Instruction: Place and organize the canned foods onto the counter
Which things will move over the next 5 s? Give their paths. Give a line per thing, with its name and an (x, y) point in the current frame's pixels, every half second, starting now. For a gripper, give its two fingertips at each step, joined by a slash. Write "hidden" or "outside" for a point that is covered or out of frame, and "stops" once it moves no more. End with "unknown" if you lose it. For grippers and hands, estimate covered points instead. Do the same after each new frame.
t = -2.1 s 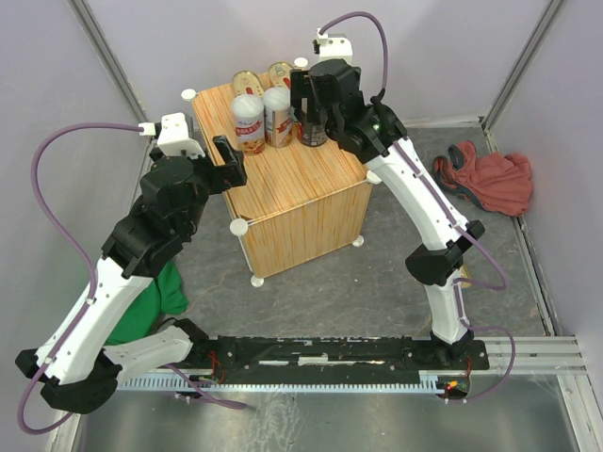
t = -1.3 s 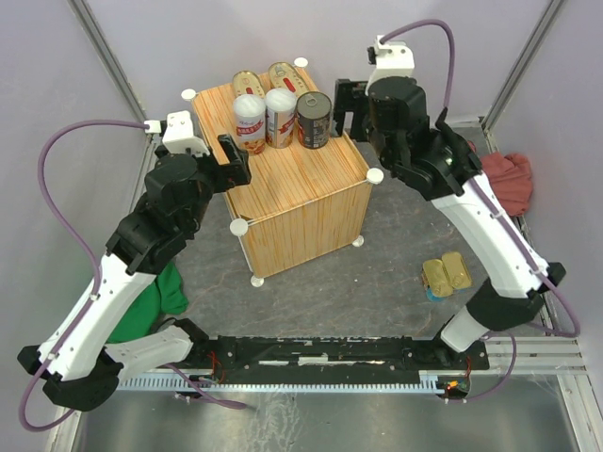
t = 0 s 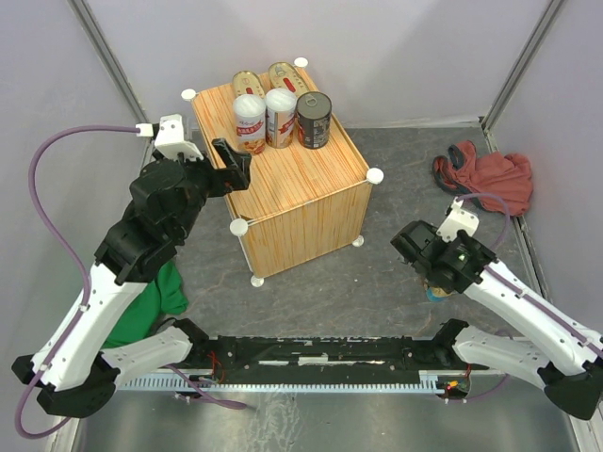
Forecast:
blue rectangular tin with gold lid: (436, 280) (436, 280) (436, 280) (436, 280) (420, 279) (420, 279) (419, 279) (418, 279) (418, 279) (414, 274) (406, 261)
robot's right gripper: (413, 255)/(445, 271) (411, 263)/(434, 279) (414, 255)/(433, 270) (414, 255)/(426, 264) (407, 266)/(408, 267) (396, 246)/(409, 252) (408, 260)/(437, 274) (408, 273)/(438, 289) (405, 276)/(431, 290) (404, 281)/(422, 291) (396, 269)/(413, 279)

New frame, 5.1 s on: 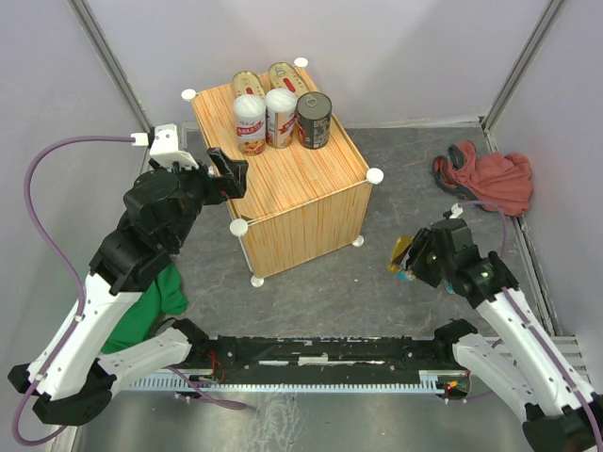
blue rectangular tin with gold lid: (404, 259) (370, 224) (306, 213) (264, 209) (250, 202) (247, 197) (245, 193) (245, 195) stops
robot's left gripper: (207, 166)/(244, 162) (214, 165)/(251, 161) (212, 162)/(250, 158) (212, 166)/(249, 163) (215, 167)/(251, 164) (232, 179)/(263, 176) (231, 190)/(256, 185) (237, 192)/(259, 186) (233, 183)/(255, 176) (239, 180)/(260, 173) (244, 179)/(261, 173)
robot's right gripper: (394, 262)/(410, 272) (364, 228)/(377, 234) (298, 222)/(310, 225) (248, 214)/(260, 219) (243, 212)/(254, 217) (240, 205)/(249, 211) (239, 200)/(246, 207) (239, 202)/(245, 210) (242, 208)/(247, 216) stops

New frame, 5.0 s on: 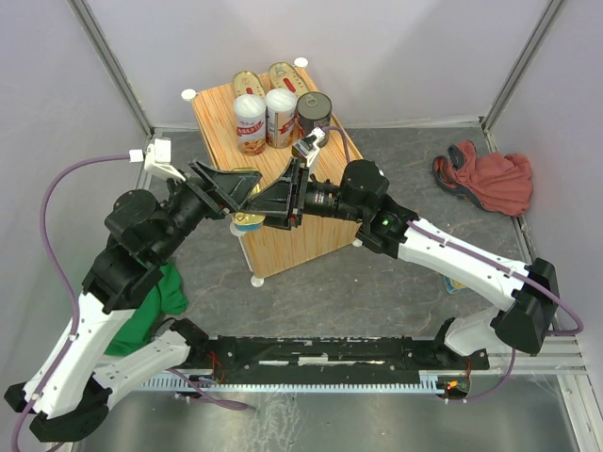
blue rectangular tin with gold lid: (248, 199) (248, 199) (251, 199) (257, 195) (258, 192) (259, 190) (260, 188) stops
robot's left gripper: (244, 179)/(261, 173) (243, 178)/(257, 172) (244, 180)/(258, 173) (249, 178)/(263, 170) (237, 177)/(252, 168) (235, 175)/(249, 166) stops
robot's right gripper: (241, 208)/(245, 217) (241, 208)/(245, 216) (245, 207)/(249, 216) (253, 204)/(259, 213) (258, 208)/(269, 218) (268, 212)/(284, 213) (264, 222)/(288, 209) (265, 219)/(292, 204) (256, 219)/(282, 203) (250, 208)/(274, 195) (248, 206)/(269, 195)

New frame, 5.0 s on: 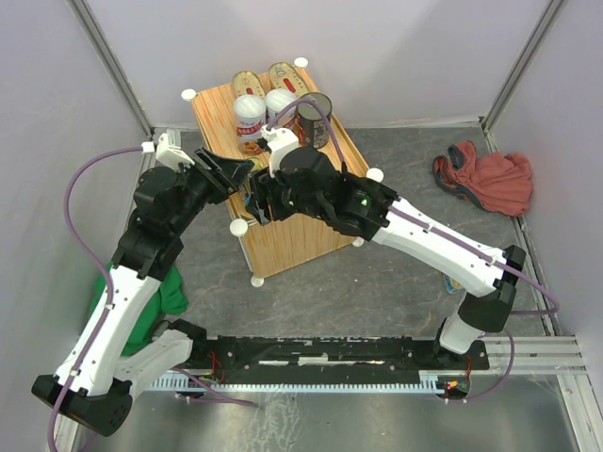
robot's left gripper: (239, 171)/(252, 163) (234, 171)/(247, 163) (223, 174)/(239, 164) (218, 176)/(236, 164) (212, 173)/(232, 160) (205, 173)/(224, 160) (204, 174)/(223, 161) (204, 173)/(223, 161) (204, 173)/(223, 161) (202, 173)/(221, 160) (202, 165)/(222, 152)
robot's right gripper: (248, 206)/(269, 195) (245, 207)/(265, 195) (242, 205)/(263, 194) (244, 204)/(265, 192) (247, 201)/(269, 190) (246, 198)/(269, 188) (246, 198)/(271, 189) (246, 203)/(275, 192) (249, 202)/(278, 191) (250, 202)/(279, 190) (277, 210)/(309, 198)

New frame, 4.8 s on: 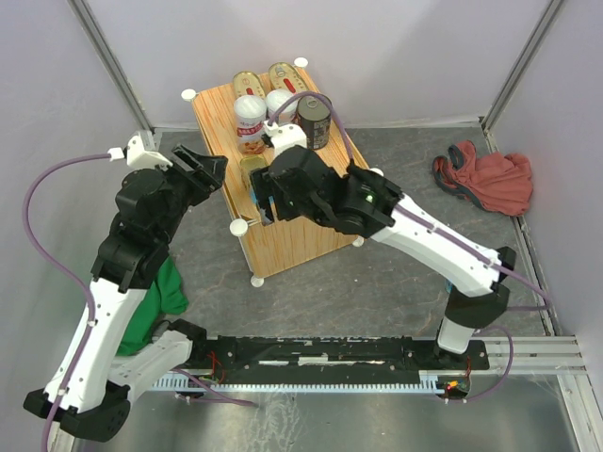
robot's left gripper: (204, 171)/(223, 157) (193, 144)/(213, 129) (200, 138)/(219, 122) (204, 137)/(222, 122) (204, 137)/(221, 122) (208, 125)/(225, 113) (216, 120)/(232, 112) (219, 115)/(235, 109) (220, 115)/(236, 109) (216, 120)/(231, 114) (216, 122)/(231, 117)
robot's right gripper: (259, 205)/(290, 192) (338, 220)/(370, 214) (408, 244)/(444, 250) (432, 255)/(462, 279) (443, 249)/(458, 281) (451, 251)/(448, 284) (466, 250)/(454, 280) (464, 245)/(452, 273) (460, 238)/(448, 267) (459, 234)/(448, 264) (455, 241)/(443, 271)

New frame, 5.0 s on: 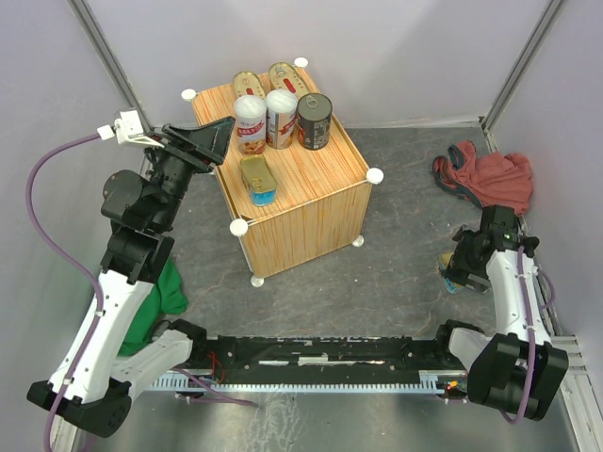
blue rectangular tin with gold lid: (454, 272) (453, 272) (455, 271) (456, 268) (451, 261) (434, 257) (408, 262) (385, 277) (374, 292) hidden hidden
robot's left gripper: (216, 122)/(231, 117) (219, 123)/(234, 117) (224, 123)/(239, 117) (225, 123)/(240, 117) (223, 122)/(239, 116) (219, 123)/(234, 117) (217, 127)/(232, 122) (216, 128)/(231, 123) (216, 128)/(230, 123) (213, 133)/(227, 128) (211, 134)/(225, 129)
robot's right gripper: (454, 242)/(443, 272) (452, 251)/(439, 279) (455, 251)/(442, 278) (450, 256)/(443, 281) (441, 256)/(442, 275) (416, 254)/(426, 272) (390, 263)/(406, 276) (372, 287)/(392, 292) (357, 312)/(377, 308) (349, 317)/(368, 308) (348, 313)/(372, 302)

